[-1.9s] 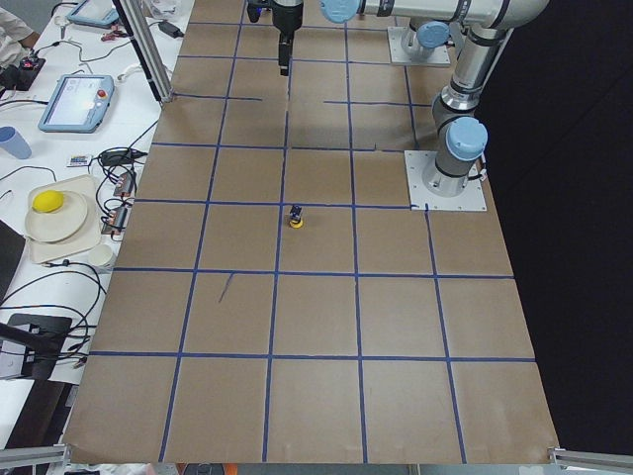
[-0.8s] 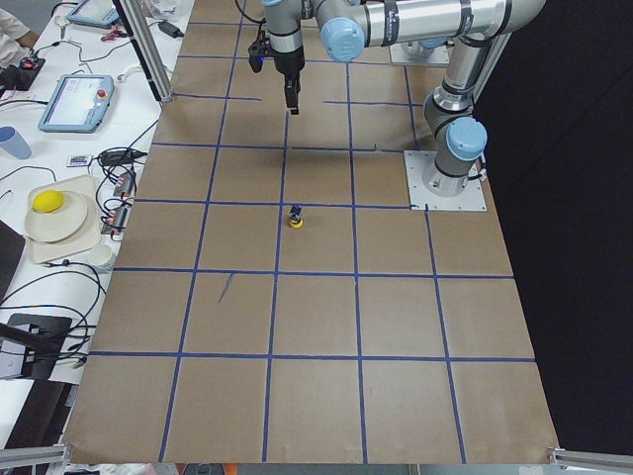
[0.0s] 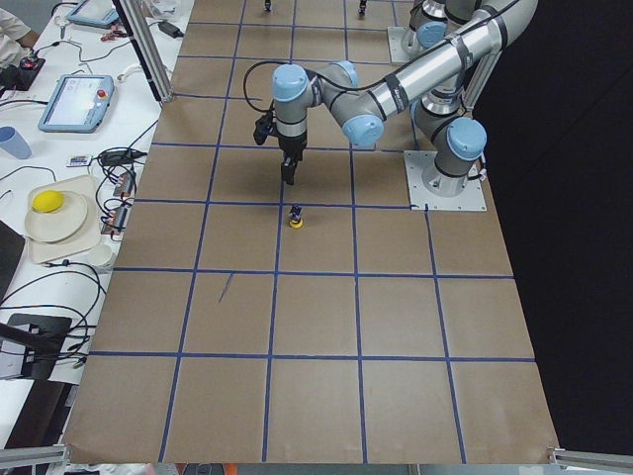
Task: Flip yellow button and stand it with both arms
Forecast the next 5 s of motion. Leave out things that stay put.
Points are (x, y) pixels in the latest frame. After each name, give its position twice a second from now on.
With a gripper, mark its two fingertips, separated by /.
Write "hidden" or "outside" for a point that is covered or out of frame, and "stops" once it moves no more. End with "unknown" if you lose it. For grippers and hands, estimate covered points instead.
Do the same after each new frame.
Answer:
robot's left gripper: (292, 186)/(299, 163) (289, 206)/(300, 184) (290, 215)/(301, 193) (286, 225)/(298, 203) (286, 226)/(298, 207) (287, 226)/(298, 207) (288, 226)/(297, 209) (290, 222)/(295, 213) (298, 190)/(302, 180) (297, 131)/(299, 119) (301, 58)/(301, 45)

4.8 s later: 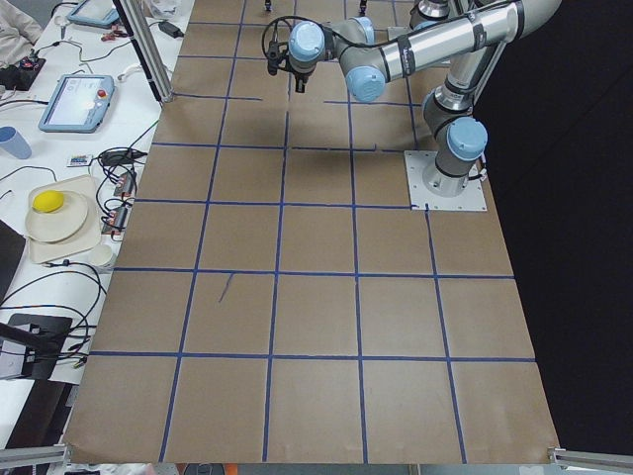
robot's left gripper: (298, 82)/(298, 70) (308, 20)/(307, 6) outside outside outside outside outside outside outside outside outside

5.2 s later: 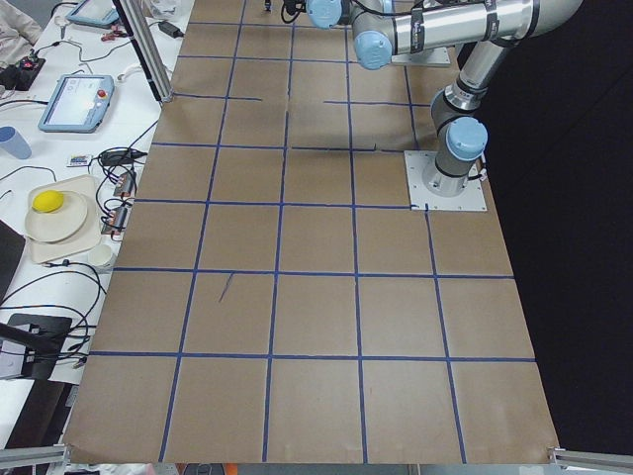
robot's left gripper: outside (310, 8)/outside (300, 24)/outside (289, 49)/(287, 22) (292, 75)/(294, 55) (298, 71)/(300, 49) (296, 73)/(299, 54) stops
robot's right gripper: outside outside outside outside outside outside outside outside stops

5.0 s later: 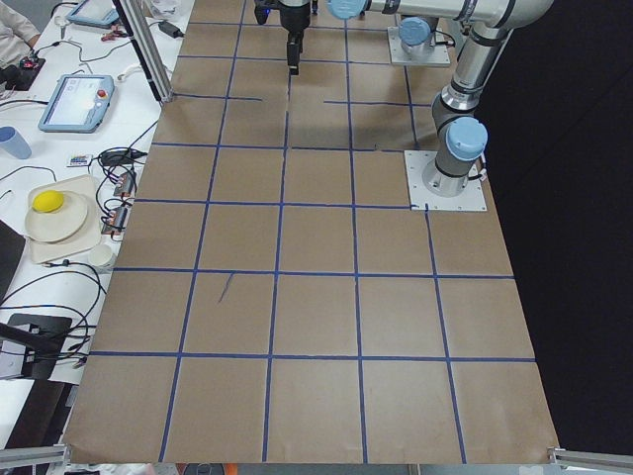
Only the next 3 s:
robot's right gripper: (301, 2)/outside (299, 2)/outside outside outside outside outside outside

